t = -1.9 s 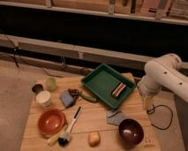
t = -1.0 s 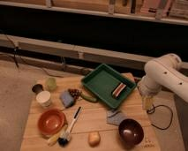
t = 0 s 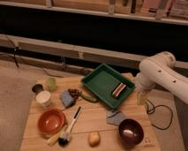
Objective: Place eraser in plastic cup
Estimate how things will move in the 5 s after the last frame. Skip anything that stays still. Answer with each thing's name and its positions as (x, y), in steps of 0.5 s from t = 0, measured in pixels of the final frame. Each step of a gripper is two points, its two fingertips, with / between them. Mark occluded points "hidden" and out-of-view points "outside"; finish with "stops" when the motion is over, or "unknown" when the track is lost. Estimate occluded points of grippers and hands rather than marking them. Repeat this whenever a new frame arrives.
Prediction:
robot's right gripper: (139, 103)/(133, 83) (137, 102)/(131, 81) (132, 100)/(126, 80) (128, 99)/(120, 81) (127, 102)/(119, 84) (122, 101)/(114, 83) (116, 101)/(107, 83) (111, 102)/(99, 81) (108, 102)/(95, 84) (109, 96)/(98, 80) (112, 92)/(100, 78)

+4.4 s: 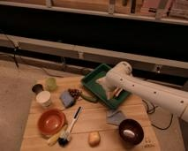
striped whiteboard eraser: (119, 90) (119, 91) (120, 91) (120, 91) (120, 92) (121, 92) (121, 92) stops
robot's right gripper: (109, 97)/(98, 81) (111, 93)/(100, 78) (117, 92)/(105, 78) (120, 93)/(108, 80) (121, 94)/(110, 81) (123, 95)/(111, 83) (124, 98)/(110, 82) (124, 100)/(110, 83) (124, 101)/(110, 84) stops

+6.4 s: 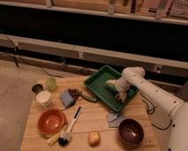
striped whiteboard eraser: (122, 94) (121, 92) (119, 91) (118, 89) (116, 88) (115, 87) (115, 87) (115, 87) (113, 87) (109, 88) (104, 89)
robot's right gripper: (120, 101)/(108, 86) (122, 97)/(109, 85) (120, 95)/(109, 88) (116, 93)/(114, 91) (116, 92)/(115, 92) (116, 92)/(115, 92) (116, 92)/(115, 92) (117, 91)/(116, 90) (114, 92)/(113, 91) (111, 92)/(108, 90) (108, 95)/(99, 90)

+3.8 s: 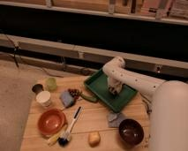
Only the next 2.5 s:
striped whiteboard eraser: (115, 87) (111, 88) (106, 88) (102, 89) (102, 90) (103, 91)
robot's right gripper: (116, 92)/(115, 91) (113, 92)/(110, 91) (110, 94)/(104, 90) (109, 96)/(94, 89) (107, 96)/(92, 89) (104, 92)/(97, 89)

